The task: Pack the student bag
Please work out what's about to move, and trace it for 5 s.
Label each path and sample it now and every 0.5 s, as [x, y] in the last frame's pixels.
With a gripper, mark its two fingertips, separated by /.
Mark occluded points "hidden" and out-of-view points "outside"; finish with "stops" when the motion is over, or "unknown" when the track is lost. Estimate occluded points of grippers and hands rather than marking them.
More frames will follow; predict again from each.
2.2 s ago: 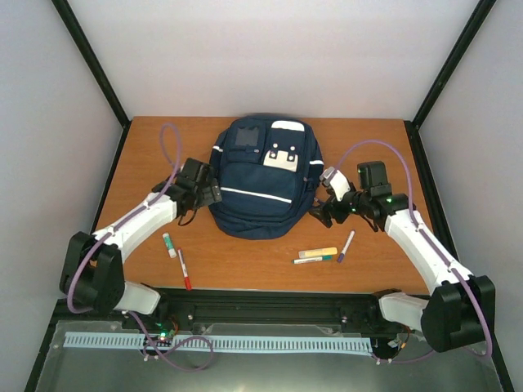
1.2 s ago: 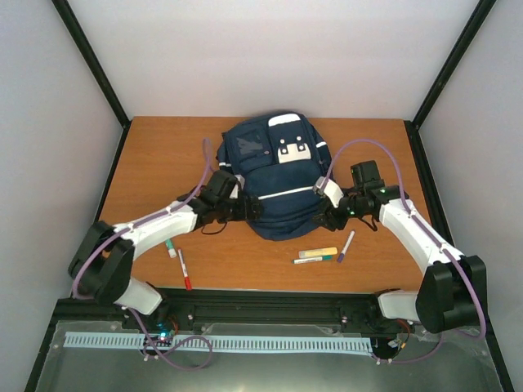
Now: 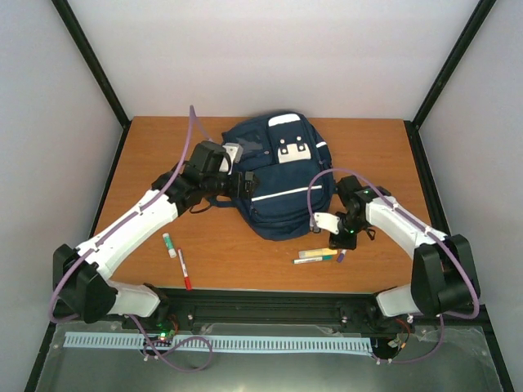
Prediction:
yellow highlighter: [318, 252] [318, 252] [318, 252] [317, 246] [323, 231] [326, 214] [328, 203] [332, 201] [334, 201] stops
robot's left gripper: [231, 178]/[258, 182] [227, 176]/[254, 180] [225, 175]/[252, 178] [224, 175]/[251, 178] [227, 178]/[253, 181] [245, 189]/[264, 199] [257, 191]/[270, 207] [274, 198]/[281, 214] [275, 190]/[279, 199] [272, 191]/[277, 204] [276, 191]/[276, 191]
robot's right gripper: [331, 248]/[332, 240] [323, 252]/[324, 243] [324, 255]/[325, 243] [325, 252]/[326, 243] [332, 242]/[334, 236] [328, 221]/[332, 216] [331, 215]/[336, 210] [335, 213]/[339, 209] stops

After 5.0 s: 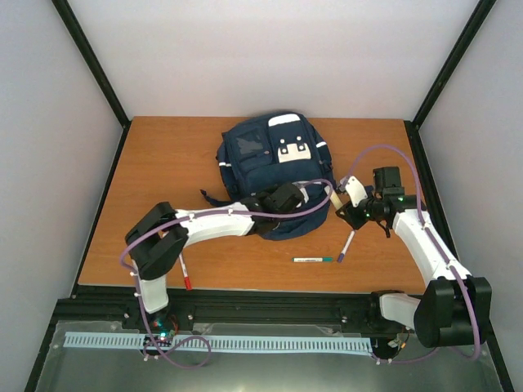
yellow highlighter: [337, 202] [331, 208] [307, 207] [289, 197] [280, 178] [279, 170] stops
robot's left gripper: [275, 192]/[276, 194] [277, 179]/[277, 179] [267, 176]/[267, 176] [265, 175]/[265, 175] stops
robot's right gripper: [338, 213]/[343, 209] [336, 219]/[340, 214] [315, 218]/[316, 211] [300, 196]/[300, 188] [293, 186]/[292, 175] [292, 192]/[293, 178] [339, 212]/[344, 198] [352, 246]/[353, 231] [348, 253]/[345, 239] [348, 248]/[347, 242] [353, 245]/[353, 242]

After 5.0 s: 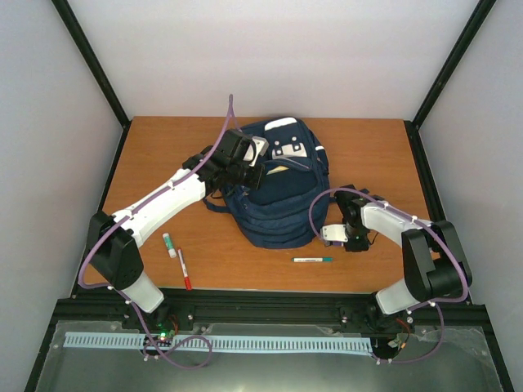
white marker with purple cap: [350, 244] [351, 246] [323, 234] [293, 226] hidden hidden [282, 173] stops
robot's right gripper: [353, 247]/[353, 242] [352, 248]/[352, 245] [330, 231]/[330, 229] [297, 212]/[296, 209] [287, 185]/[286, 183] [285, 186]/[283, 180] [290, 195]/[289, 186] [303, 227]/[304, 216] [320, 278]/[320, 268] [312, 265]/[312, 257] [305, 262]/[305, 254]

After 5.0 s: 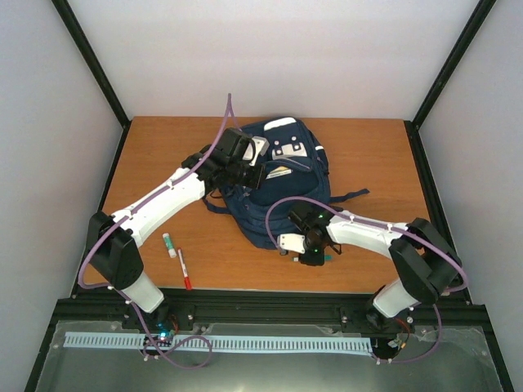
navy blue backpack: [276, 182] [276, 182] [276, 182] [276, 182] [276, 182] [276, 182] [276, 182] [265, 184] [267, 185] stops
white marker with purple cap: [282, 173] [282, 173] [282, 173] [282, 173] [282, 173] [282, 173] [282, 172] [273, 179] stops
white marker with green cap: [312, 259] [317, 261] [341, 256] [345, 252] [348, 248] [347, 229] hidden hidden hidden hidden hidden
robot's right gripper: [305, 262]/[305, 254] [310, 261]/[310, 258] [338, 254]/[339, 251] [341, 249]/[346, 243] [350, 252]/[353, 248] [352, 250]/[353, 248] [342, 207]/[344, 205] [319, 202]/[319, 199] [324, 202]/[324, 199] [311, 195]/[311, 192] [290, 193]/[290, 190]

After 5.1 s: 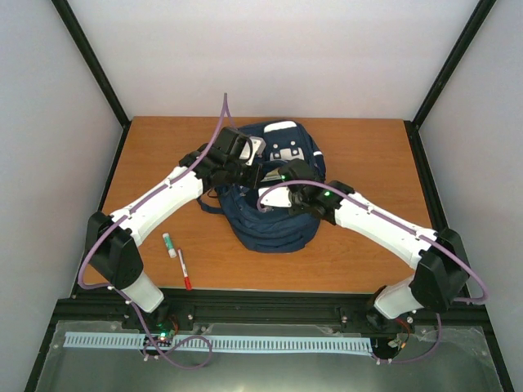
navy blue backpack: [270, 185] [270, 185] [271, 185] [272, 186] [271, 187] [270, 188] [273, 191] [277, 194] stops
white marker with purple cap: [276, 177] [276, 177] [277, 177] [277, 178] [277, 180] [276, 182] [278, 186] [281, 191] stops
white marker with green cap: hidden hidden [278, 180] [278, 181] [278, 183] [278, 185] [280, 189] [284, 194] stops
robot's left gripper: [264, 176]/[264, 176] [264, 176]/[264, 176] [264, 176]/[264, 176] [264, 176]/[264, 176] [263, 176]/[265, 176] [226, 151]/[253, 152] [205, 202]/[229, 196] [224, 198]/[244, 194] [202, 197]/[231, 193] [192, 222]/[222, 221] [180, 228]/[209, 222]
robot's right gripper: [288, 190]/[287, 187] [285, 190]/[285, 183] [295, 177]/[297, 168] [294, 178]/[299, 162] [284, 173]/[287, 165] [288, 177]/[289, 175] [293, 189]/[294, 187] [295, 191]/[296, 189] stops

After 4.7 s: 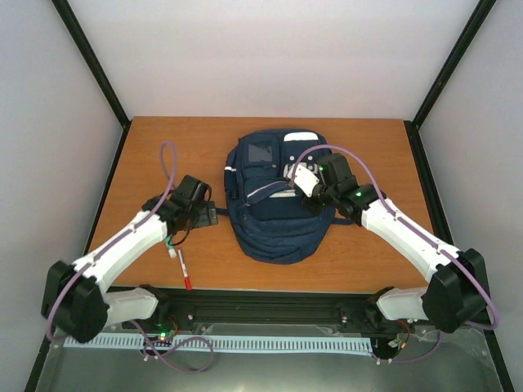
white marker with red cap: [185, 269] [185, 269] [185, 269] [188, 269] [194, 266] [210, 262] [228, 260] [218, 258] [218, 252] [247, 232] [275, 220]
robot's left gripper: [182, 220]/[213, 214] [179, 243]/[207, 235] [178, 271]/[202, 261] [187, 269]/[203, 262] [191, 267]/[200, 263] [213, 260]/[216, 259] [229, 259]/[231, 260] [216, 259]/[221, 260] [214, 251]/[216, 252] [234, 217]/[235, 218] [269, 226]/[270, 228]

